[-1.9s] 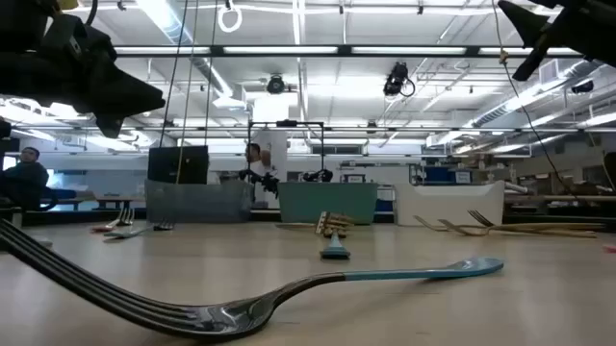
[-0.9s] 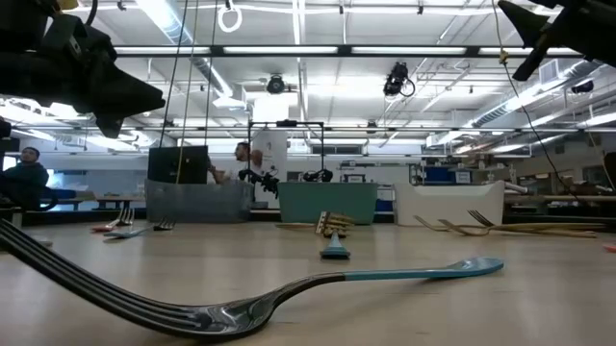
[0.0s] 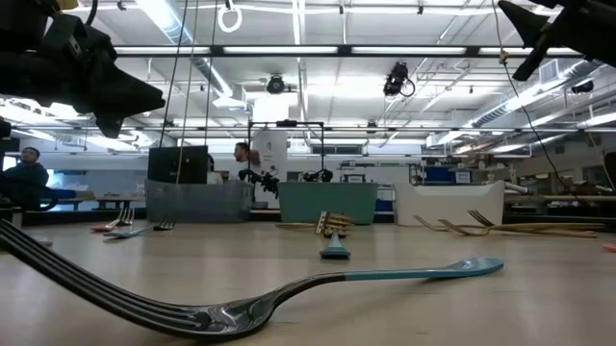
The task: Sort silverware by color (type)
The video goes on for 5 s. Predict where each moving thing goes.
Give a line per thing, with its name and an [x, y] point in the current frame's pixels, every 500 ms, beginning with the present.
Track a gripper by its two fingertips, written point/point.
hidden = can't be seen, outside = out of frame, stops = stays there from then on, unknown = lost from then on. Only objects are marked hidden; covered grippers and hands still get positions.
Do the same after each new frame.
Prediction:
robot's left gripper: [164, 104]/[161, 96] [164, 104]/[161, 96] [164, 103]/[161, 96] [166, 92]/[163, 84] [166, 92]/[164, 82] [168, 99]/[168, 90] [164, 57]/[164, 46] [162, 9]/outside [180, 18]/[182, 9] [179, 23]/[182, 14] [178, 35]/[180, 27]
robot's right gripper: outside/[497, 4] outside/[497, 4] outside/[497, 4] outside/[497, 4] [501, 1]/[495, 14] outside/[497, 13] [500, 7]/[495, 20] [499, 9]/[494, 22] [474, 13]/[474, 22] [466, 80]/[467, 87] [497, 149]/[495, 153]

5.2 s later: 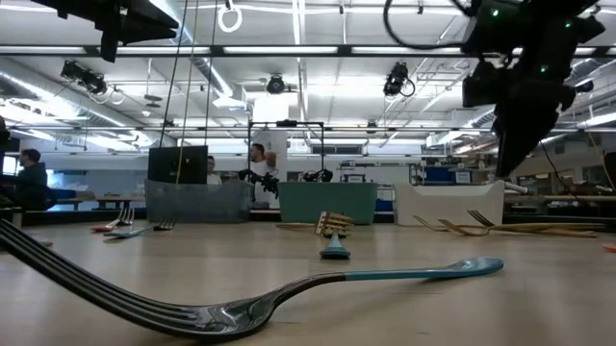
dark fork with teal handle: [529, 225] [529, 225] [527, 225] [523, 225] [510, 213] [456, 170] [440, 172] hidden hidden hidden hidden
robot's left gripper: [178, 36]/[180, 28] [177, 38]/[180, 30] [177, 38]/[180, 30] [177, 41]/[179, 33] [176, 41]/[179, 34] [175, 43]/[178, 36] [174, 48]/[177, 41] [173, 51]/[176, 45] [140, 138]/[147, 132] [119, 177]/[130, 175] [113, 208]/[125, 207]
robot's right gripper: [503, 176]/[501, 177] [521, 212]/[518, 211] [517, 228]/[515, 226] [516, 229]/[516, 229] [503, 212]/[503, 212] [414, 138]/[414, 138] [434, 175]/[435, 175] [441, 179]/[444, 177] [422, 116]/[426, 115] stops

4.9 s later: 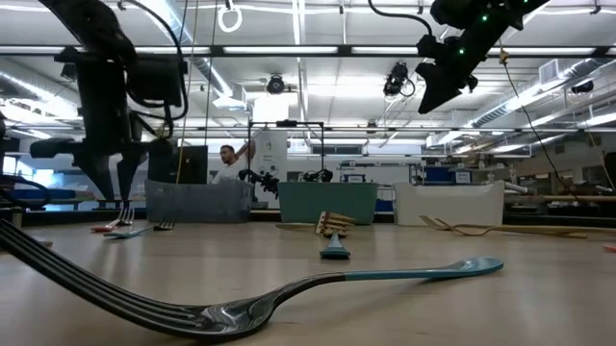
silver fork with red handle: [115, 222] [112, 222] [109, 223] [141, 190] [181, 150] [193, 160] [193, 202] [194, 215] stops
robot's left gripper: [112, 201]/[124, 201] [111, 223]/[124, 223] [117, 228]/[119, 228] [164, 160]/[165, 160] [214, 116]/[215, 117] [210, 166]/[210, 166] [216, 175]/[217, 176] [225, 160]/[226, 162] [258, 122]/[261, 121] [284, 99]/[288, 94] [287, 93]/[291, 88]
robot's right gripper: [421, 113]/[424, 113] [421, 113]/[424, 113] [421, 113]/[424, 113] [421, 114]/[424, 114] [416, 111]/[420, 112] [413, 110]/[417, 112] [413, 111]/[417, 112] [415, 113]/[418, 115] [465, 140]/[470, 143] [480, 175]/[486, 178] [470, 196]/[478, 199]

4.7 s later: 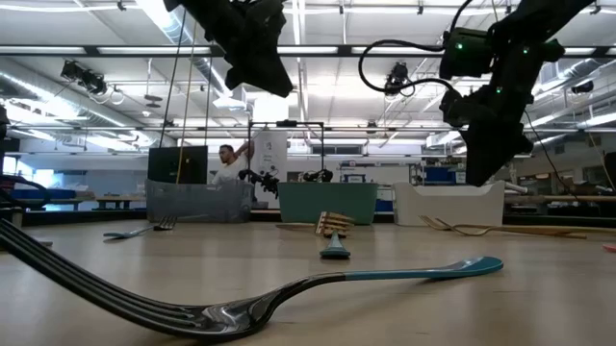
gold fork: [499, 229] [499, 229] [498, 229] [497, 228] [449, 185] [366, 96] [356, 70] [356, 70] [354, 68] [345, 67] [328, 89]
robot's left gripper: [286, 95]/[290, 90] [288, 93]/[292, 87] [290, 91]/[294, 85] [289, 92]/[294, 86] [289, 92]/[293, 87] [306, 82]/[312, 75] [318, 55]/[322, 46] [320, 47]/[324, 37] [330, 57]/[333, 48] [325, 59]/[326, 58] [310, 71]/[310, 71]
robot's right gripper: [470, 183]/[478, 186] [469, 203]/[476, 206] [471, 223]/[477, 224] [478, 236]/[479, 236] [430, 195]/[431, 195] [347, 77]/[347, 78] [345, 63]/[346, 63] [343, 59]/[344, 59] [346, 65]/[346, 65] [345, 62]/[346, 64] [358, 74]/[363, 77]

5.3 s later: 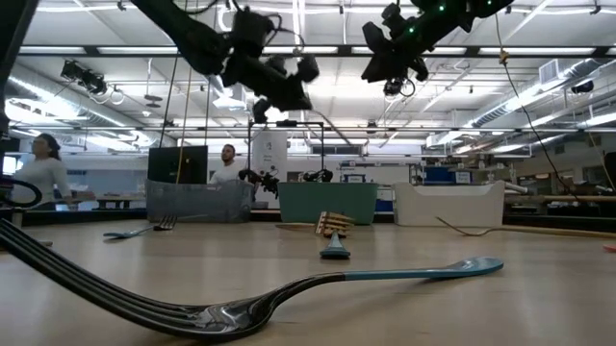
gold fork: [316, 114] [319, 147] [322, 174] hidden hidden hidden hidden hidden hidden hidden hidden
robot's left gripper: [310, 110]/[311, 109] [313, 149]/[314, 148] [314, 161]/[318, 157] [322, 158]/[326, 153] [300, 85]/[303, 80] [215, 118]/[217, 113] [159, 176]/[166, 174] [162, 205]/[172, 202] [152, 216]/[162, 214] [155, 234]/[165, 232] [146, 239]/[147, 239]
robot's right gripper: [363, 78]/[369, 81] [366, 80]/[371, 83] [366, 81]/[371, 84] [367, 83]/[372, 86] [376, 105]/[379, 109] [396, 109]/[397, 113] [395, 107]/[398, 112] stops

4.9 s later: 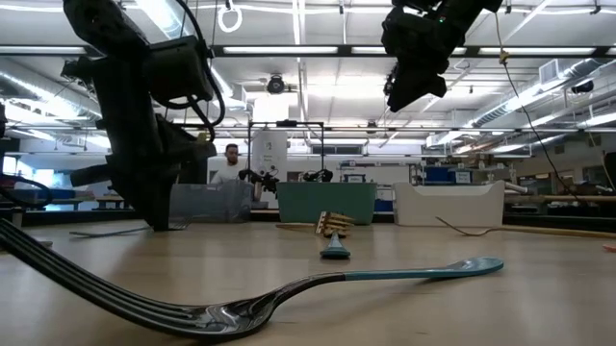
dark fork with teal handle: [135, 230] [194, 188] [267, 110] [311, 64] [317, 63] [323, 66] [388, 126] [426, 172] hidden hidden hidden
robot's left gripper: [146, 239]/[147, 239] [218, 183]/[218, 183] [303, 80]/[303, 80] [317, 57]/[317, 57] [324, 53]/[325, 53] [322, 56]/[324, 53] [313, 68]/[317, 61] [298, 96]/[302, 92] [291, 103]/[296, 100] [291, 103]/[296, 100] [287, 100]/[292, 96]
robot's right gripper: [390, 105]/[393, 110] [386, 102]/[389, 107] [350, 65]/[352, 73] [331, 34]/[336, 43] [322, 44]/[327, 54] [325, 49]/[325, 50] [380, 104]/[380, 104] [419, 168]/[419, 167] [425, 179]/[427, 177] [428, 143]/[431, 142] [427, 135]/[431, 135]

